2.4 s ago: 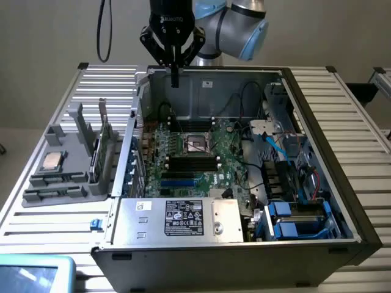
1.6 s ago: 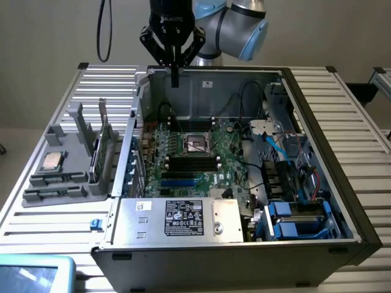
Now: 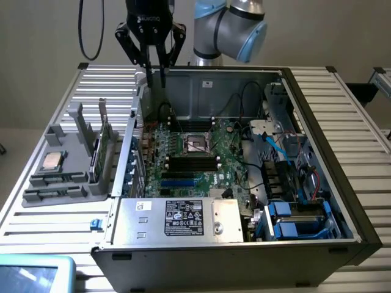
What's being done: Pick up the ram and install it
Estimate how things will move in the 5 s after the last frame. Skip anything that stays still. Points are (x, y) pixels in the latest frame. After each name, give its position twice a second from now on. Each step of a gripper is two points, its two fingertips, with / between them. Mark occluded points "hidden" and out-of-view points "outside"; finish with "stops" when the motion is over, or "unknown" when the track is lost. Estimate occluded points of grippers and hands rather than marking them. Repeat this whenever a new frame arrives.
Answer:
black robot gripper: (150, 87)/(163, 87) (139, 86)/(152, 87) (129, 86)/(141, 87) (118, 86)/(131, 87) (109, 86)/(122, 87) (98, 86)/(111, 87) (87, 86)/(100, 87) (78, 86)/(91, 87) (65, 86)/(79, 87) (60, 86)/(73, 87) (43, 86)/(56, 87)

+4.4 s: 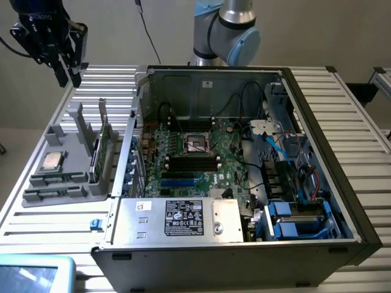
black robot gripper: (63, 86)/(76, 87) (46, 86)/(60, 87) (35, 86)/(49, 87) (29, 86)/(43, 87) (24, 87)/(37, 87) (22, 87)/(36, 86) stops

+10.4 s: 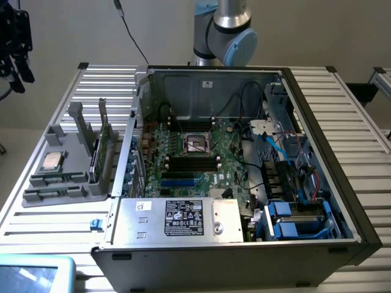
black robot gripper: (23, 92)/(32, 81) (23, 92)/(32, 81) (23, 92)/(32, 81) (23, 92)/(32, 81) (21, 97)/(30, 86) (18, 101)/(27, 90) (15, 106)/(24, 95) (16, 110)/(25, 99) (16, 114)/(25, 103) (17, 119)/(25, 107) (17, 123)/(25, 111)

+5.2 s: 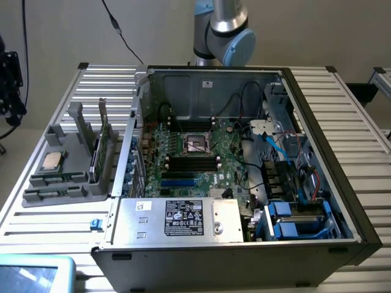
black robot gripper: (18, 125)/(25, 113) (18, 127)/(26, 116) (19, 130)/(26, 119) (20, 133)/(27, 122) (22, 137)/(28, 125) (24, 141)/(31, 129) (26, 145)/(32, 132) (27, 149)/(33, 137) (27, 155)/(34, 143) (28, 163)/(34, 151) (31, 169)/(36, 156)

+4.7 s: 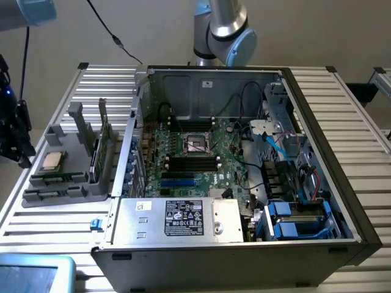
black robot gripper: (29, 167)/(34, 154) (32, 170)/(38, 157) (37, 173)/(42, 160) (42, 176)/(46, 163) (44, 179)/(49, 166) (45, 186)/(49, 172) (45, 190)/(50, 176) (47, 192)/(51, 178) (48, 193)/(53, 179) (49, 194)/(54, 180) (51, 195)/(56, 181)

